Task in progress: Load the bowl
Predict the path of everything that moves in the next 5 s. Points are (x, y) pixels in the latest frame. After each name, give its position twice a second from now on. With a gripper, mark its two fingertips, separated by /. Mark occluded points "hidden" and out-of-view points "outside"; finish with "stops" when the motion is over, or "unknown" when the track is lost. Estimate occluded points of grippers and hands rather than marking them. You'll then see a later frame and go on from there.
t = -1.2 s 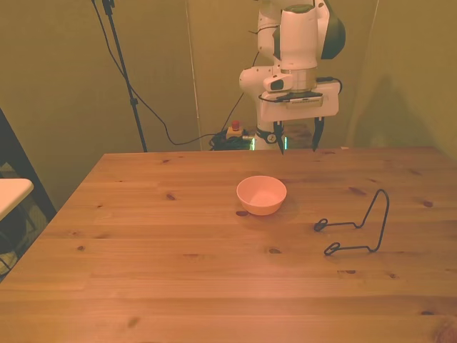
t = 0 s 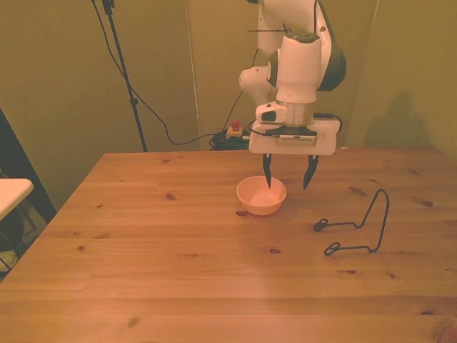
pink plastic bowl: (261, 195) (261, 195) (261, 195) (262, 196) (258, 192) (303, 180) (337, 180) (357, 187) (362, 199) (363, 207) (361, 213)
gripper: (271, 184)/(303, 185) (269, 196)/(299, 199) (274, 198)/(296, 200) (281, 198)/(291, 199) (281, 192)/(282, 192) (306, 171)/(306, 171) (358, 160)/(358, 160) (370, 170)/(370, 170) (374, 176)/(374, 176) (373, 185)/(373, 185) (371, 192)/(371, 192)

